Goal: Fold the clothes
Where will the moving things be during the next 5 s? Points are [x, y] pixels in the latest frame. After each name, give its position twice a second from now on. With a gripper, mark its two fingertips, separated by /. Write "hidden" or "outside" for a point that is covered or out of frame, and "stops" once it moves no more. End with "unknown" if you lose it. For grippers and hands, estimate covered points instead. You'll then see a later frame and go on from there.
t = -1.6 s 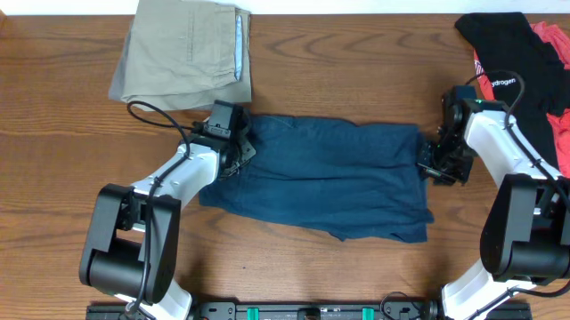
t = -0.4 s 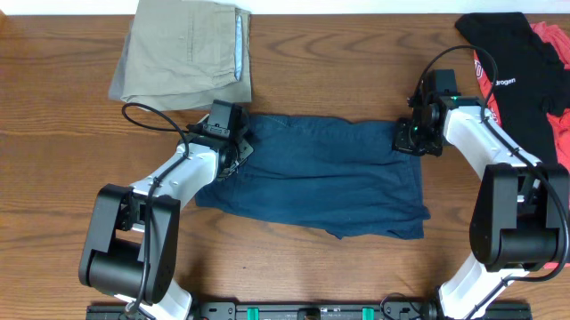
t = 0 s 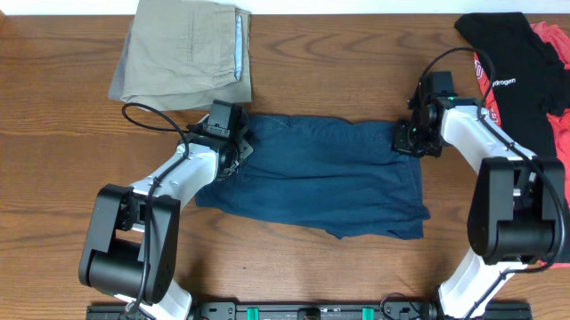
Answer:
navy blue shorts: [318, 173] [318, 173] [318, 173] [317, 173] [316, 173] [323, 175] [342, 180] [354, 182] [354, 182] [362, 184] [358, 185]
robot's left gripper: [234, 157]/[235, 157] [234, 157]/[235, 157] [232, 157]/[232, 156] [231, 156]/[231, 156] [230, 156]/[231, 156] [227, 161]/[227, 161] [202, 174]/[203, 173] [215, 173]/[249, 154] [236, 172]/[270, 160] [263, 170]/[280, 164] [269, 175]/[270, 175]
robot's right gripper: [400, 150]/[400, 150] [411, 155]/[411, 155] [438, 170]/[438, 170] [393, 127]/[393, 127] [362, 167]/[362, 167] [402, 183]/[402, 183] [449, 190]/[449, 190] [426, 163]/[464, 183] [436, 151]/[475, 168] [443, 149]/[483, 165] [443, 149]/[483, 165]

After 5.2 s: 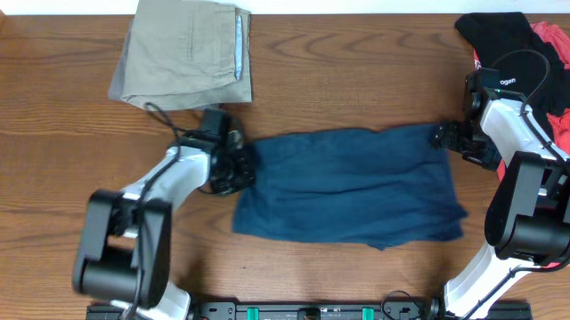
navy blue shorts: [351, 186] [282, 179] [234, 175] [266, 181] [279, 183] [294, 187] [305, 190] stops
robot's left gripper: [248, 183]/[249, 183] [198, 175]/[199, 175] [189, 141]/[191, 140] [236, 130]/[237, 130] [262, 135]/[264, 135] [282, 138]/[283, 138] [307, 151]/[308, 151] [324, 170]/[325, 170] [318, 176]/[340, 175] [313, 176]/[340, 177] [309, 193]/[316, 193]

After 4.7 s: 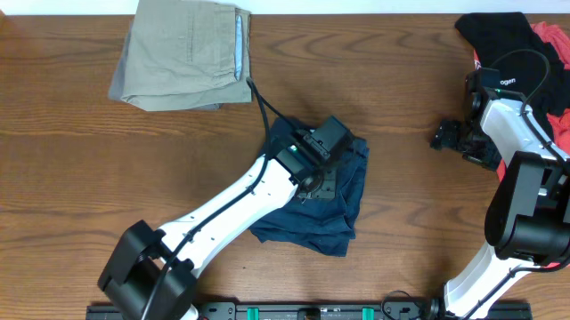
robot's left gripper: [304, 187]/[323, 189] [310, 195]/[313, 195] [318, 204]/[319, 204] [331, 218]/[332, 218] [335, 226]/[336, 227] [343, 192]/[344, 193] [346, 161]/[347, 161] [350, 162]/[351, 162] [331, 160]/[343, 163] [327, 218]/[328, 218] [344, 236]/[345, 236]

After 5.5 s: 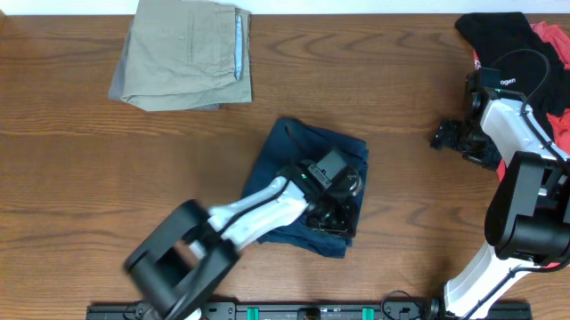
navy blue shorts: [305, 187] [305, 187] [305, 187] [306, 187] [308, 190] [291, 149] [269, 98] [252, 60] [236, 42] [219, 33] [207, 35]
robot's left gripper: [355, 233]/[356, 233] [257, 157]/[295, 155] [215, 160]/[248, 152] [247, 169]/[272, 161] [272, 179]/[274, 179] [265, 170]/[266, 170] [248, 94]/[249, 94] [246, 45]/[247, 45] [229, 14]/[230, 14] [217, 8]/[218, 8] [187, 8]/[188, 8]

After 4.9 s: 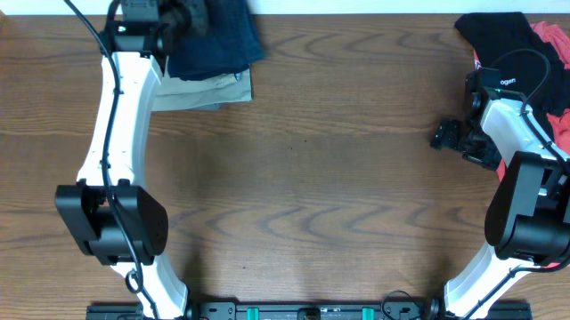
navy blue shorts: [209, 34] [197, 41] [190, 46] [185, 51] [186, 51] [189, 50] [193, 50] [196, 50] [194, 54] stops
robot's left gripper: [192, 6]/[193, 6] [166, 19]/[167, 19] [121, 52]/[152, 46] [129, 52]/[148, 48] [132, 75]/[160, 66] [159, 78]/[160, 77] [179, 74]/[189, 62] [184, 66]/[195, 51] [175, 45]/[187, 28] [146, 12]/[147, 11] [153, 60]/[153, 60]

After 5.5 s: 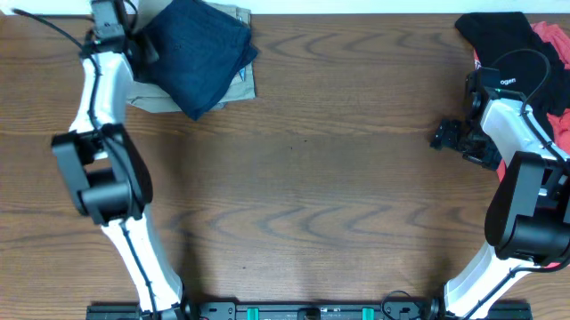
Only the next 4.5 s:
robot's left gripper: [133, 48]/[134, 47] [164, 60]/[165, 60] [178, 100]/[179, 99] [184, 64]/[185, 64] [197, 26]/[203, 24] [210, 54]/[221, 51] [180, 35]/[219, 22] [166, 116]/[211, 99] [156, 189]/[206, 178] [160, 229]/[209, 219]

